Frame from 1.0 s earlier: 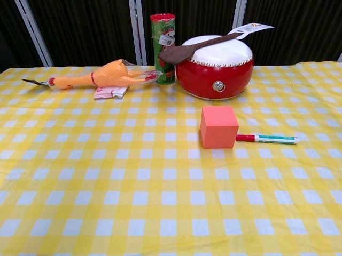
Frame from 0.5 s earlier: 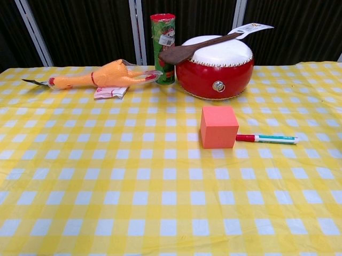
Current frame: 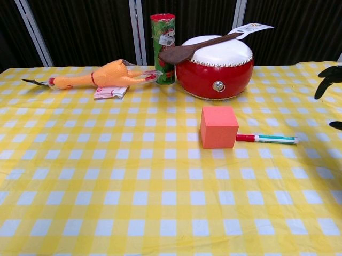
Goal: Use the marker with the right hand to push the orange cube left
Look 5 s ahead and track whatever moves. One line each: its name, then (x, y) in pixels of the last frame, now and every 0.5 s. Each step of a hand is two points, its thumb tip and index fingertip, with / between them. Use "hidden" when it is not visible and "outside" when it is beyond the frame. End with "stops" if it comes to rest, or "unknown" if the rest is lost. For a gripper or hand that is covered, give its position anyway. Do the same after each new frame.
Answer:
orange cube: (219, 127) (219, 127) (219, 127) (219, 127) (219, 127) (219, 127) (219, 127) (219, 127) (219, 127) (203, 127) (193, 126)
marker with red cap: (267, 139) (267, 139) (267, 139) (267, 139) (267, 139) (268, 138) (273, 128) (287, 121) (273, 128) (249, 130) (243, 130)
right robot hand: (330, 124)/(316, 98) (301, 135)/(293, 113) (287, 141)/(281, 123) (281, 141)/(277, 125) (275, 143)/(273, 129) (273, 144)/(276, 135) (281, 133)/(283, 124) (296, 126)/(298, 117) (282, 133)/(283, 124) (257, 135)/(258, 126) (253, 135)/(254, 126)

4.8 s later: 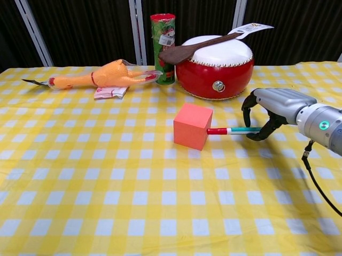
orange cube: (193, 126) (193, 126) (193, 126) (174, 125) (158, 126) (148, 126) (148, 126) (141, 125) (123, 125) (114, 127) (114, 127)
marker with red cap: (238, 131) (251, 129) (243, 127) (222, 128) (204, 130) (200, 132) (204, 131) (190, 129) (170, 131) (167, 132) (210, 120)
right robot hand: (247, 135)/(248, 126) (261, 134)/(262, 125) (252, 134)/(254, 125) (230, 134)/(232, 126) (212, 136)/(214, 127) (208, 137)/(210, 129) (212, 137)/(215, 129) (198, 135)/(201, 127) (178, 137)/(181, 129) (176, 138)/(178, 128) (219, 126)/(220, 116)

